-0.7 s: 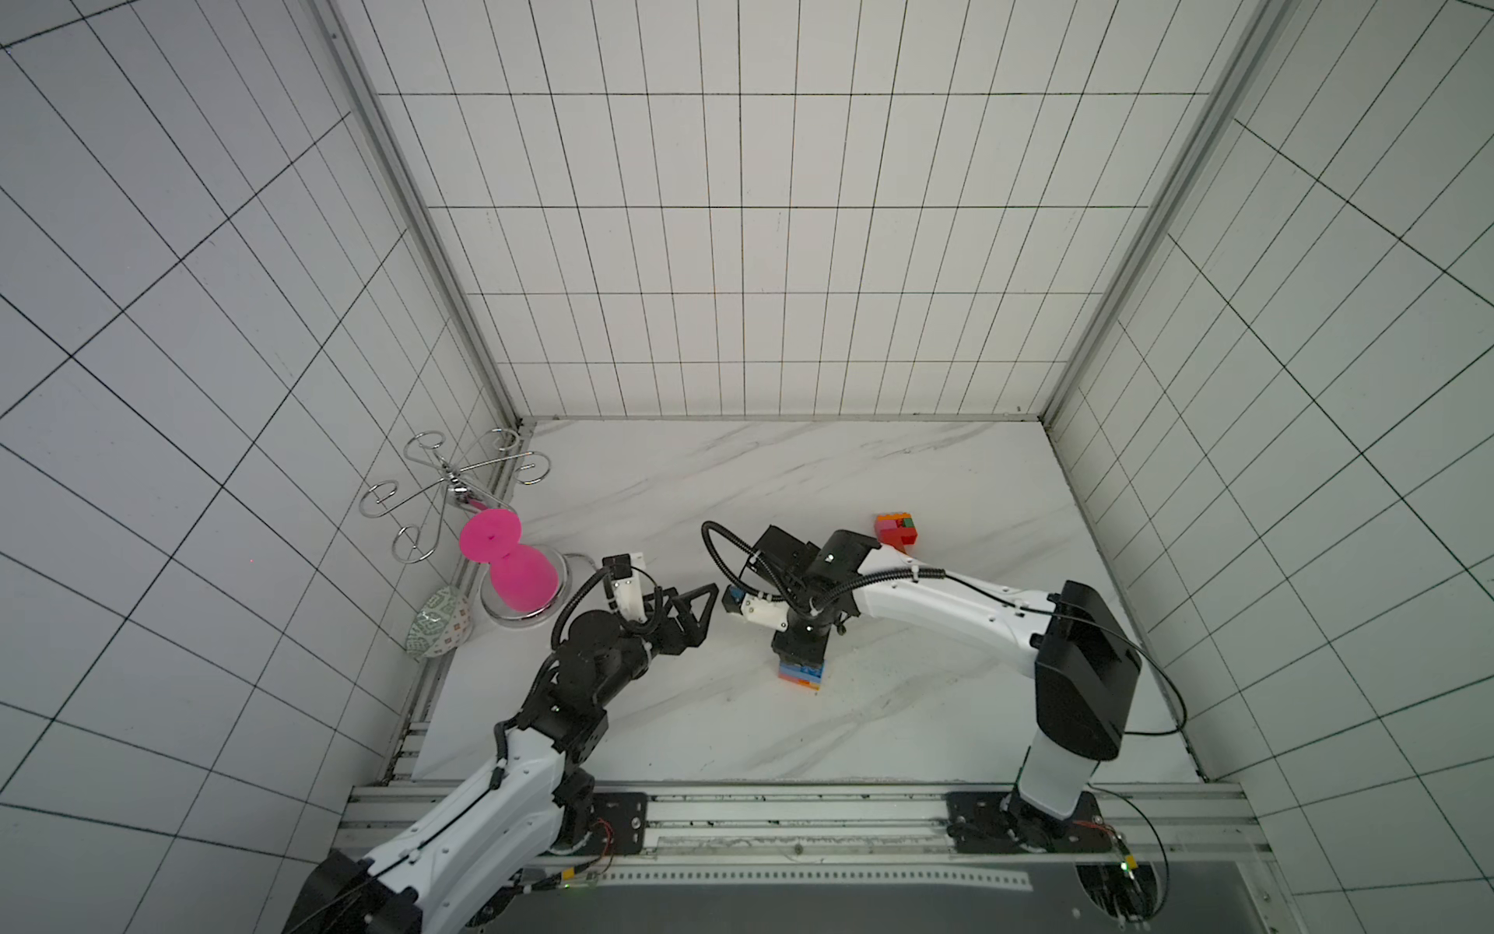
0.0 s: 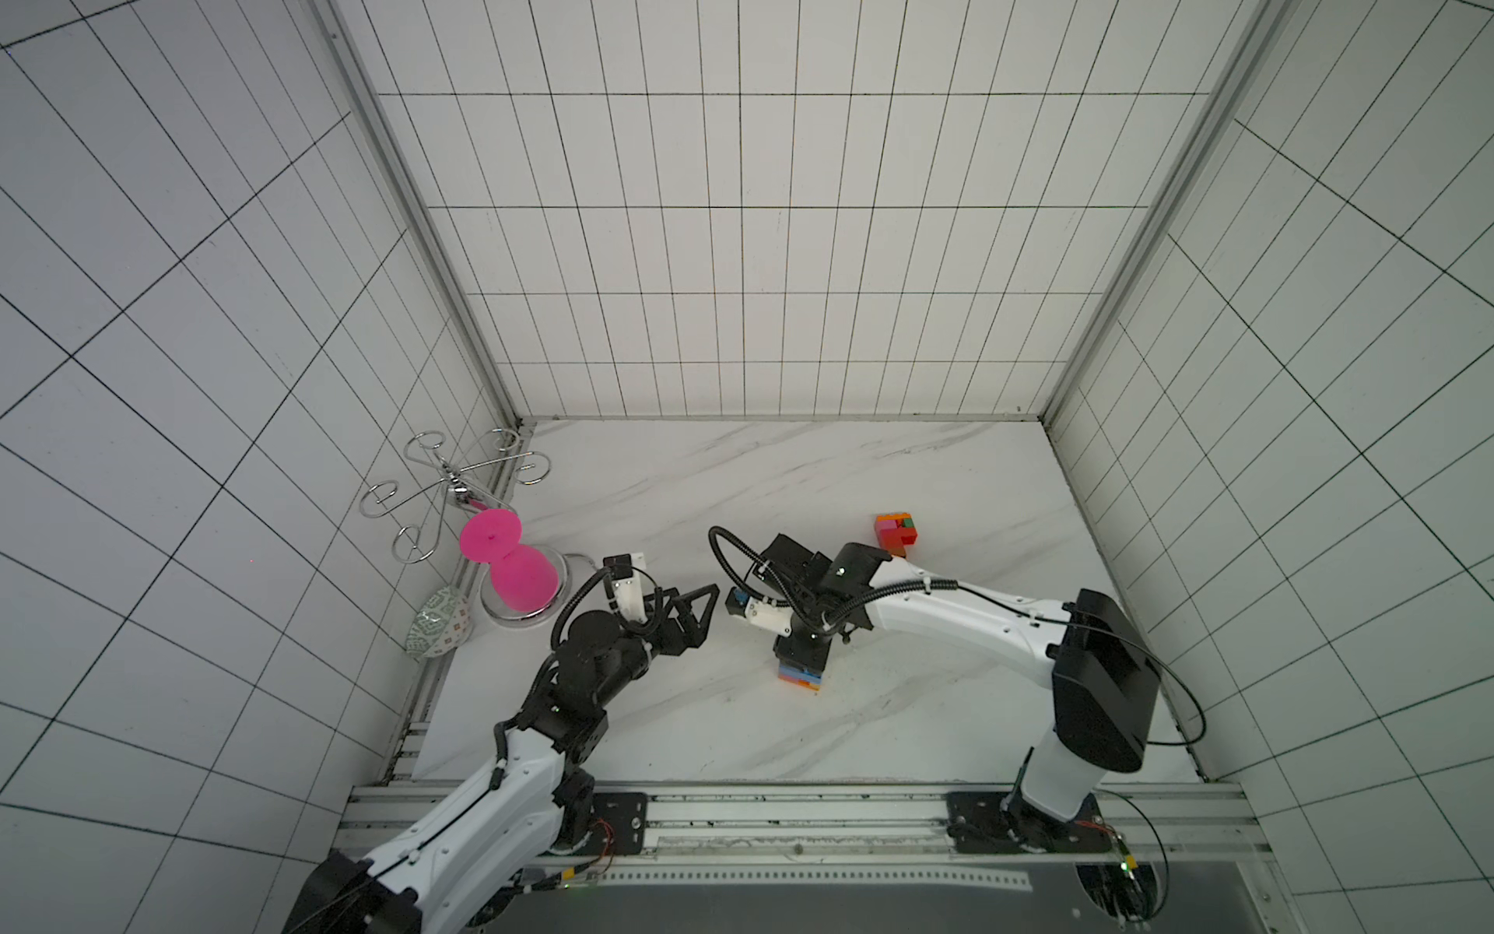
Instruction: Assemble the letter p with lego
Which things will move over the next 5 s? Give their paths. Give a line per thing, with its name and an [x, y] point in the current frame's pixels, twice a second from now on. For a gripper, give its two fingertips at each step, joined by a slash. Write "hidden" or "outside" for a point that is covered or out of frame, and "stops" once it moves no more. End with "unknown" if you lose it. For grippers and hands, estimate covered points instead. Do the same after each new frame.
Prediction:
multicolored lego assembly: [801, 665] [804, 666] [806, 667] [808, 668] [808, 668] [808, 670] [817, 675] [831, 679] hidden hidden hidden
left gripper: [719, 586]/[707, 593] [721, 588]/[709, 595] [723, 590]/[711, 597] [729, 598]/[716, 603] [736, 602]/[722, 607] [738, 601]/[724, 607] [738, 599]/[724, 606] [742, 602]/[728, 608] [762, 617]/[743, 616] [767, 611]/[727, 595] [762, 610]/[722, 594]
right gripper: [782, 658]/[817, 668] [786, 659]/[820, 673] [790, 660]/[823, 678] [801, 638]/[867, 646] [788, 630]/[861, 644] [776, 652]/[841, 677] [788, 670]/[846, 695] [805, 667]/[855, 686] [813, 623]/[859, 625] [801, 597]/[829, 600] [785, 590]/[825, 593]

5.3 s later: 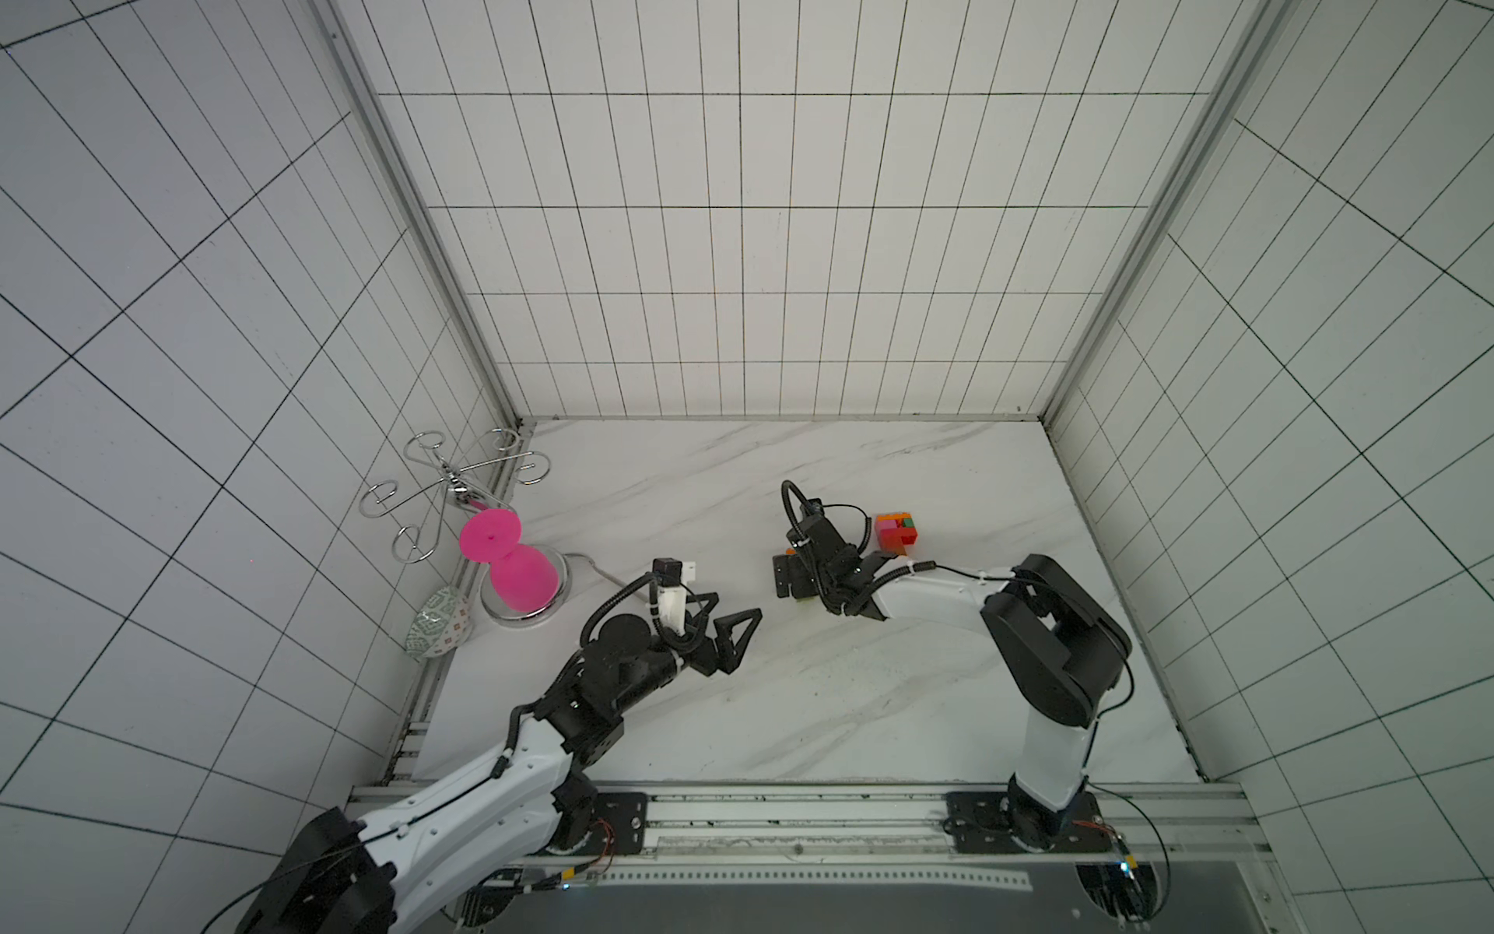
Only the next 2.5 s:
left gripper: [761, 612]/[719, 595] [721, 581]/[670, 581] [642, 542]/[626, 535] [642, 562]/[623, 551] [655, 541]/[632, 531] [661, 539]/[640, 528]
right gripper: [780, 595]/[831, 595] [861, 549]/[868, 595] [985, 553]/[971, 602] [995, 571]/[980, 605] [959, 554]/[951, 591] [955, 537]/[948, 574]

